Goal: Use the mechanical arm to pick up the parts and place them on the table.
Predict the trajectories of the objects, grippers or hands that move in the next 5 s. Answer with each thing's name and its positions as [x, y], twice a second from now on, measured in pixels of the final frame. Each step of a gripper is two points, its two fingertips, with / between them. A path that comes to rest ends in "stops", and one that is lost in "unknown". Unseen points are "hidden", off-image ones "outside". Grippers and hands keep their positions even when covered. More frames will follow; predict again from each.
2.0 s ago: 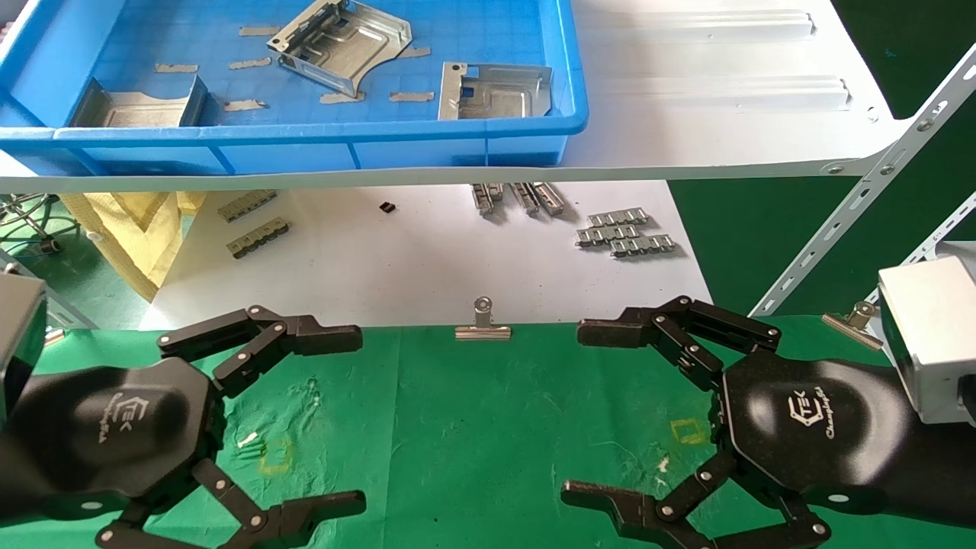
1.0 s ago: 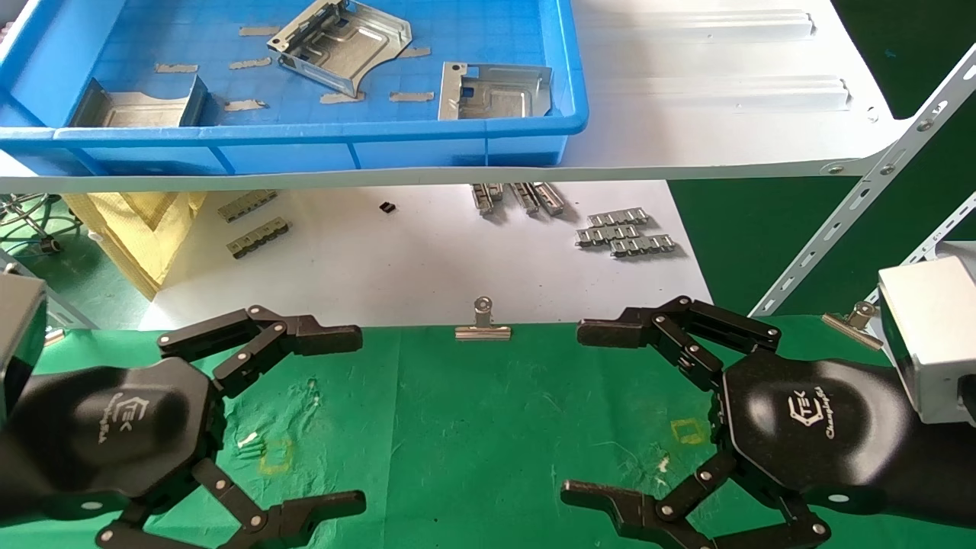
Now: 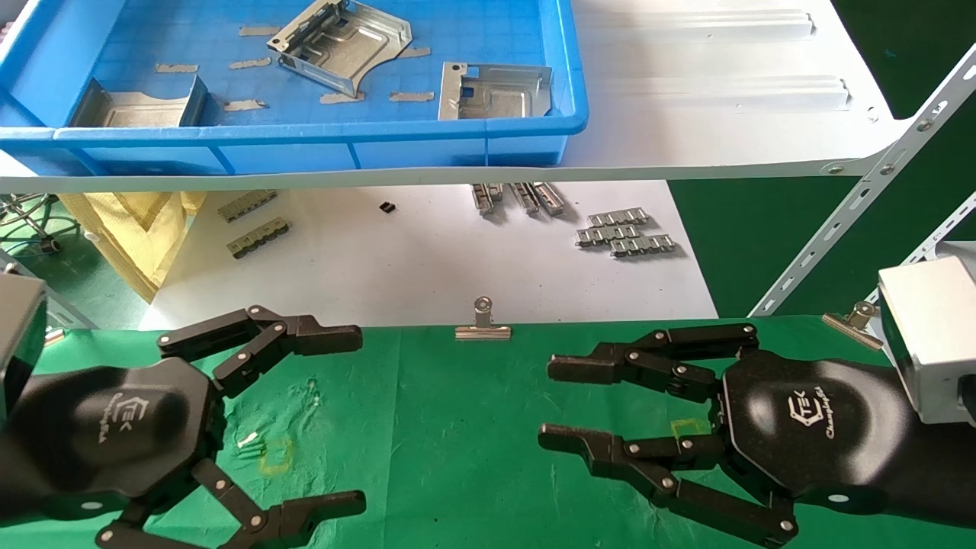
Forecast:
robot's left gripper: [360, 481]/[357, 346] [360, 481]/[357, 346] [360, 481]/[357, 346] [360, 481]/[357, 346] [360, 481]/[357, 346] [369, 462]/[363, 331] [379, 104]/[337, 32] outside [349, 21]/outside [334, 22]/[300, 2] outside
robot's right gripper: [550, 450]/[555, 366] [545, 418]/[546, 393] [545, 409]/[545, 401] [544, 409]/[545, 401] [544, 409]/[545, 401] [545, 410]/[545, 400] [546, 429]/[549, 382] [557, 466]/[561, 354] [571, 492]/[575, 338] stops

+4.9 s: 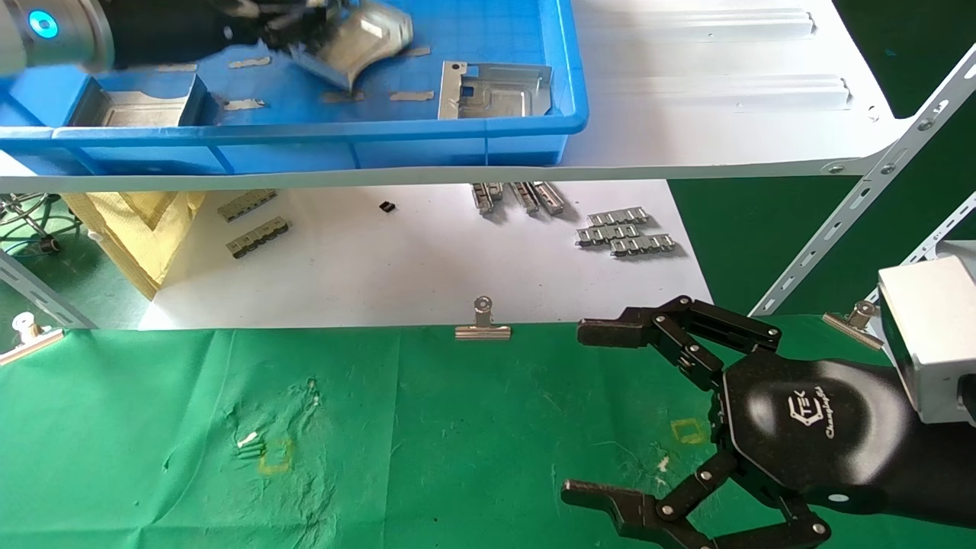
silver metal bracket: [346, 38] [369, 18] [360, 160] [296, 367] [271, 448] stops
robot's left gripper: outside outside [347, 115]/[344, 101] [304, 352]/[305, 340] [282, 402]/[283, 391] [309, 382]/[308, 361] [313, 364]/[302, 320] [322, 379]/[307, 311] [339, 386]/[324, 306] [350, 404]/[338, 309] [357, 448]/[350, 329]

